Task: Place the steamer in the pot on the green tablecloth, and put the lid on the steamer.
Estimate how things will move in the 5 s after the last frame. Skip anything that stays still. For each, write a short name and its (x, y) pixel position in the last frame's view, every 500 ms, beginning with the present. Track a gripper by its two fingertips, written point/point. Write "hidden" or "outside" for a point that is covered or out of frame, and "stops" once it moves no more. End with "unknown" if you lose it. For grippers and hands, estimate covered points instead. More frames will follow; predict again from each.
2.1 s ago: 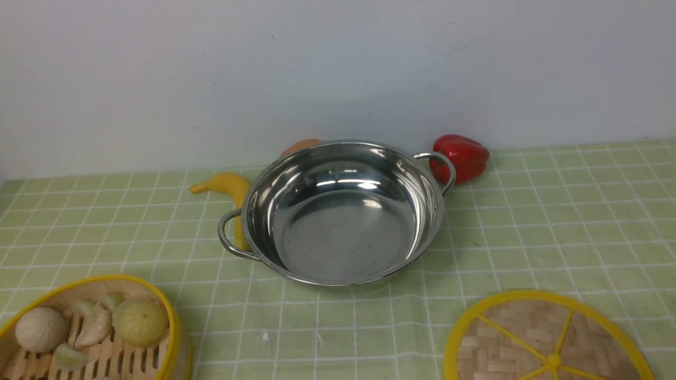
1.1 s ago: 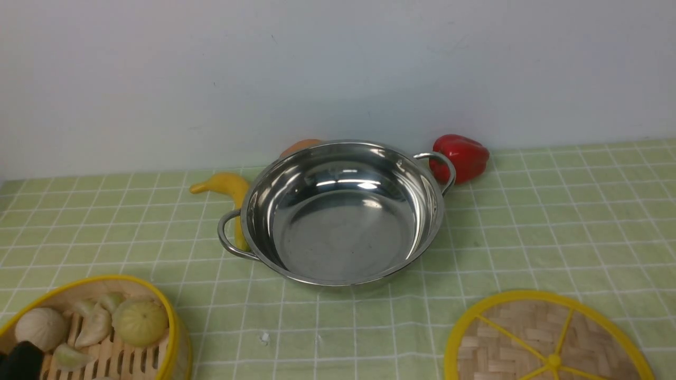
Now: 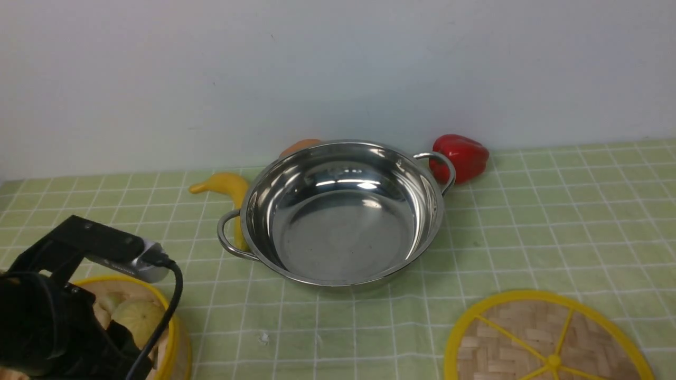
bamboo steamer with food: (89, 346) (89, 346) (89, 346) (126, 274) (254, 126) (319, 166) (341, 201) (343, 213) stops
robot's left gripper: (117, 353)/(143, 367) (140, 370)/outside outside (156, 353)/(160, 355) (266, 146)/(268, 150) (333, 233)/(333, 237) (347, 259)/(347, 262) (346, 264)/(348, 276) (332, 161)/(350, 208) outside outside

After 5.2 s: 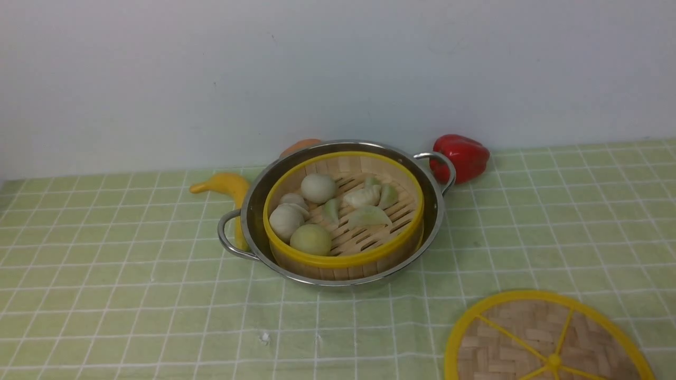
yellow-rimmed woven lid: (551, 365) (551, 365) (551, 365) (551, 365) (551, 365) (551, 365) (551, 365) (551, 365) (551, 365) (548, 321) (424, 201)
robot's right gripper: outside outside outside outside outside outside (658, 314)/outside (545, 333)/(562, 322) (546, 368)/(563, 358) (554, 345)/(566, 339) (448, 145)/(459, 138)

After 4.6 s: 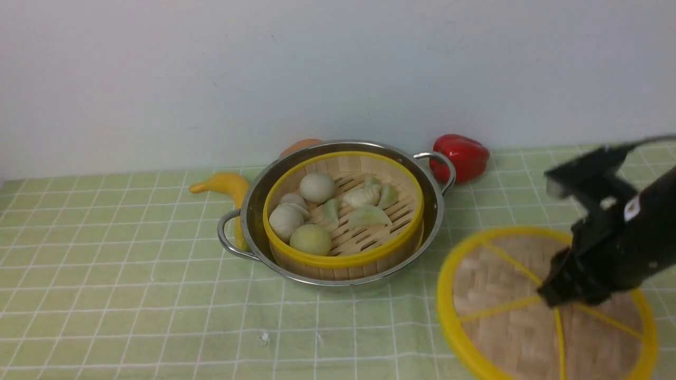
yellow-rimmed woven lid: (547, 312) (393, 185) (348, 184) (345, 184) (346, 178) (346, 187) (346, 198) (344, 198) (342, 194) (336, 184) (335, 179)
robot's right gripper: (552, 308)/(564, 302) (405, 148)/(415, 140) (348, 166)/(355, 158) (349, 169)/(356, 161) (346, 160)/(353, 152) (344, 168)/(351, 160) (339, 178)/(346, 169) (339, 178)/(345, 169) (335, 174)/(341, 165) (331, 170)/(337, 161) (329, 160)/(335, 151)

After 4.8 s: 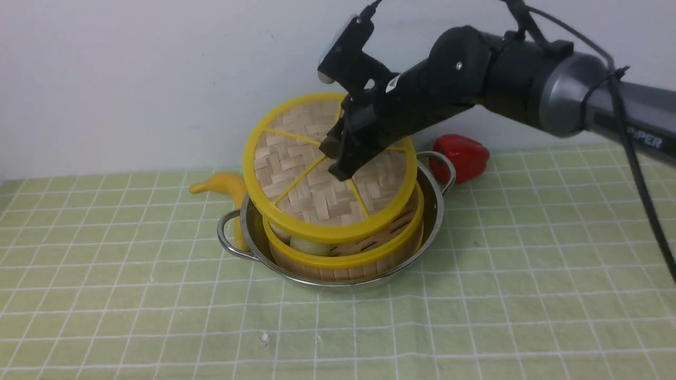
yellow-rimmed woven lid: (331, 168) (341, 196) (341, 196) (341, 202) stops
robot's right gripper: (327, 151)/(333, 142) (332, 178)/(338, 169) (331, 176)/(337, 167) (331, 179)/(337, 170) (331, 154)/(354, 122) (363, 17)/(363, 17) (371, 44)/(375, 43) outside outside outside outside

